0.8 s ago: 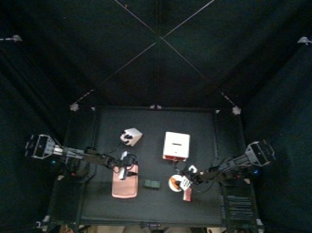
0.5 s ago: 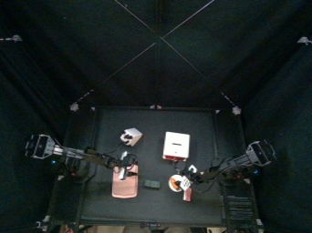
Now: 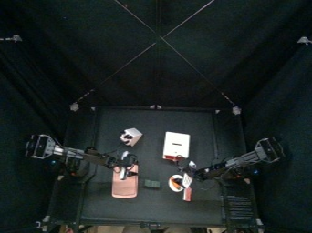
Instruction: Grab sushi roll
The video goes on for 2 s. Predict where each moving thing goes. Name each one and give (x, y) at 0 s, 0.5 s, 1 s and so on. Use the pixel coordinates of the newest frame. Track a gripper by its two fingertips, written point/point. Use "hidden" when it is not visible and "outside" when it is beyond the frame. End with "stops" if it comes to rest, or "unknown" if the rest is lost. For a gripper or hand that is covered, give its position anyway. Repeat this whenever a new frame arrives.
robot's left gripper: (141, 166)/(139, 177) (142, 168)/(140, 179) (147, 174)/(144, 186) (154, 178)/(152, 190) (152, 181)/(151, 193)
robot's right gripper: (173, 180)/(176, 171) (173, 168)/(176, 157) (180, 154)/(184, 144) (184, 154)/(187, 145) (184, 154)/(187, 145)

